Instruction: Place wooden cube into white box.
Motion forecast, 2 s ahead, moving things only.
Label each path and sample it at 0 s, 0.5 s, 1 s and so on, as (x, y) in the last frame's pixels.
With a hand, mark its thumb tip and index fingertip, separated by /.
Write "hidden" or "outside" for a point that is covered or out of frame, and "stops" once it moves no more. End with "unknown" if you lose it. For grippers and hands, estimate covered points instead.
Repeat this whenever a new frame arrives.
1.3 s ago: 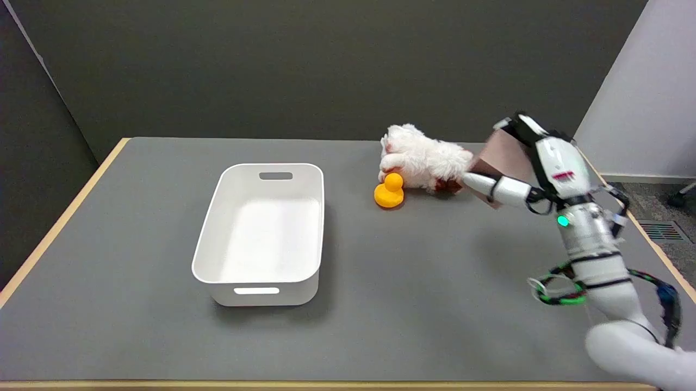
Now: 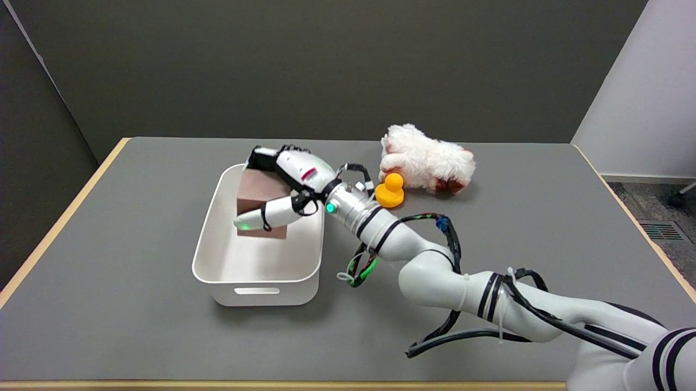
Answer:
brown wooden cube: (264, 203) (284, 228) (281, 231) stops
white robot hand: (237, 223)/(248, 165) (258, 242)/(272, 194) (257, 230)/(265, 167) (261, 207)/(265, 129) (281, 155)/(289, 65)

